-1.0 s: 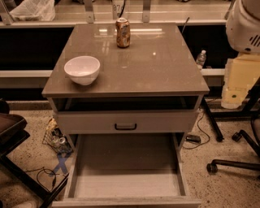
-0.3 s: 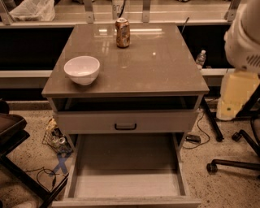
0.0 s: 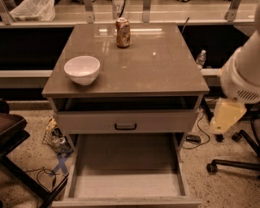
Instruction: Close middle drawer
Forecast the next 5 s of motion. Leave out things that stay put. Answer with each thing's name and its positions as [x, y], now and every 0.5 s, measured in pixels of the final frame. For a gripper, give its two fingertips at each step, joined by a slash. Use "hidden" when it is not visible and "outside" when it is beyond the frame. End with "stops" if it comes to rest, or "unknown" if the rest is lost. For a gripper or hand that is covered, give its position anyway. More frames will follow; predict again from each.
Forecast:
robot gripper with yellow fingers: [216, 133]/[213, 128] [209, 139]/[210, 131] [204, 156]/[206, 148] [199, 178]/[201, 172] [197, 185]/[198, 180] [193, 193]/[195, 189] [190, 203]/[192, 200] [189, 206]/[190, 206] [192, 206]/[193, 206] [185, 206]/[186, 206] [173, 206]/[174, 206]

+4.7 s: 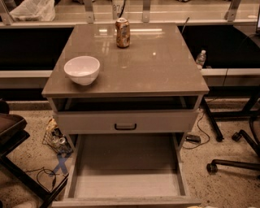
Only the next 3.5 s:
gray drawer with black handle: [127, 173] [127, 171] [127, 169] [127, 165] [127, 158] [127, 154] [127, 148] [127, 141]
robot gripper with yellow fingers: [180, 206]/[181, 206] [170, 206]/[170, 206] [164, 206]/[164, 203] [159, 201]/[160, 198] [154, 193]/[154, 190] [153, 188]/[153, 185] [152, 171]/[152, 169] [153, 160]/[153, 158]

